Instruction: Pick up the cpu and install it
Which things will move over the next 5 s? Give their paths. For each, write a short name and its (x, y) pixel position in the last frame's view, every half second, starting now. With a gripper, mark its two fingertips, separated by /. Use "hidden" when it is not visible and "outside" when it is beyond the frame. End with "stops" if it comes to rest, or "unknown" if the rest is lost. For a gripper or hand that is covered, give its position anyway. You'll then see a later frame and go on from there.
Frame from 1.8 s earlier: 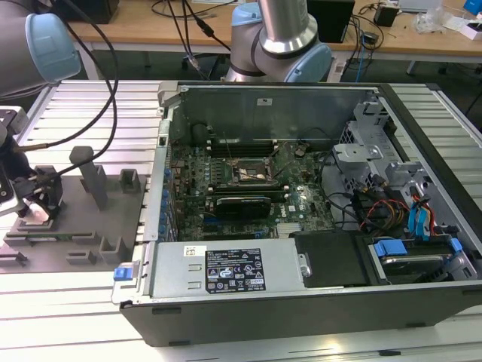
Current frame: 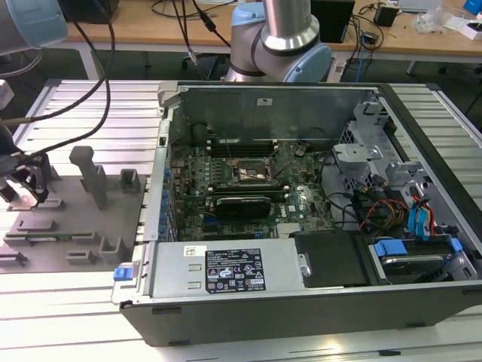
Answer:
square silver CPU chip: (23, 201) (21, 199) (19, 197) (17, 194) (15, 191) (12, 188) (10, 186) (6, 181) (3, 176) (0, 171) hidden
gripper: (49, 214)/(22, 214) (47, 212)/(20, 212) (46, 210)/(18, 210) (44, 208)/(16, 208) (43, 207)/(15, 207) (41, 204)/(13, 204) (38, 201)/(10, 201) (35, 197)/(7, 198) (31, 192)/(2, 192) (27, 187)/outside (24, 183)/outside

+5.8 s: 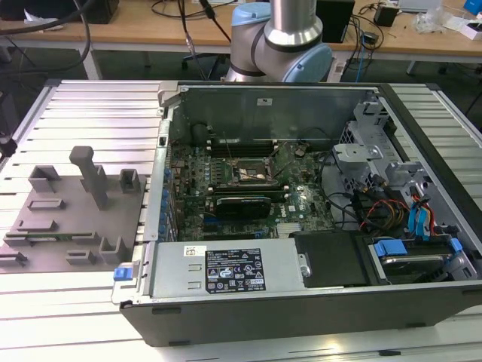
gripper: (18, 174)/outside (14, 170)/outside (11, 166)/outside (7, 160)/outside (3, 154)/outside outside outside outside outside (9, 136)/outside (18, 136)/outside

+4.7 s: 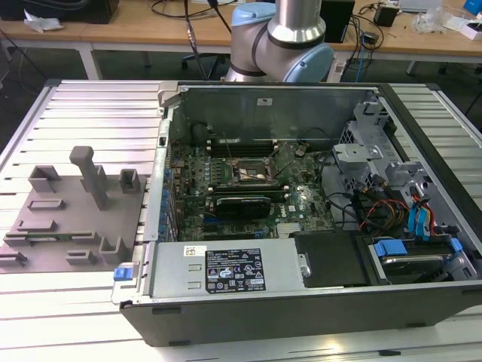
square silver CPU chip: hidden hidden (3, 109) (11, 109) (23, 109) (35, 109) (48, 109) (64, 109) (82, 109) (104, 109) (124, 109)
gripper: (13, 136)/outside (22, 136)/outside (34, 136)/outside (44, 135)/(8, 135) (56, 135)/(20, 135) (70, 135)/(34, 135) (82, 134)/(47, 134) (95, 134)/(61, 134) (108, 133)/(74, 134) (127, 133)/(93, 133) (148, 132)/(114, 132)

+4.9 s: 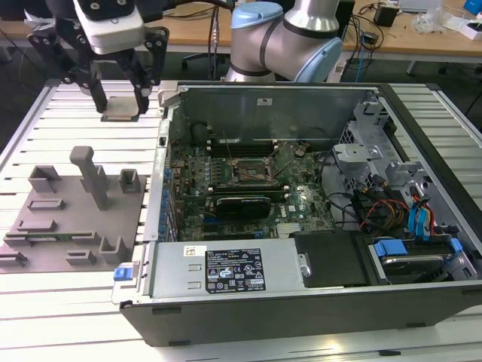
square silver CPU chip: (121, 109) (134, 109) (147, 109) (160, 108) (172, 108) (185, 108) (198, 108) (207, 108) (216, 108) (224, 109) (227, 112)
gripper: (144, 132)/(110, 132) (158, 132)/(124, 132) (170, 132)/(137, 132) (185, 131)/(152, 131) (199, 131)/(166, 131) (209, 130)/(176, 130) (218, 130)/(186, 130) (232, 130)/(199, 130) (239, 129)/(207, 129) (240, 130)/(208, 130) (243, 133)/(211, 133)

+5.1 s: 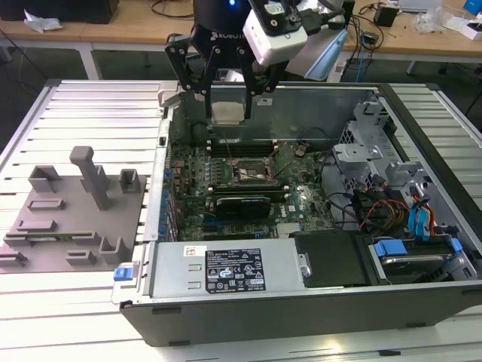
square silver CPU chip: (227, 113) (235, 121) (241, 127) (245, 133) (248, 137) (248, 138) (248, 139) (249, 140) (251, 141) (253, 143) (255, 144)
gripper: (244, 134)/(212, 134) (251, 141)/(220, 141) (257, 146)/(227, 146) (262, 152)/(232, 152) (262, 154)/(233, 155) (262, 154)/(234, 154) (261, 153)/(234, 153) (261, 153)/(234, 154) (264, 155)/(237, 155) (266, 157)/(240, 157) (267, 158)/(241, 158)

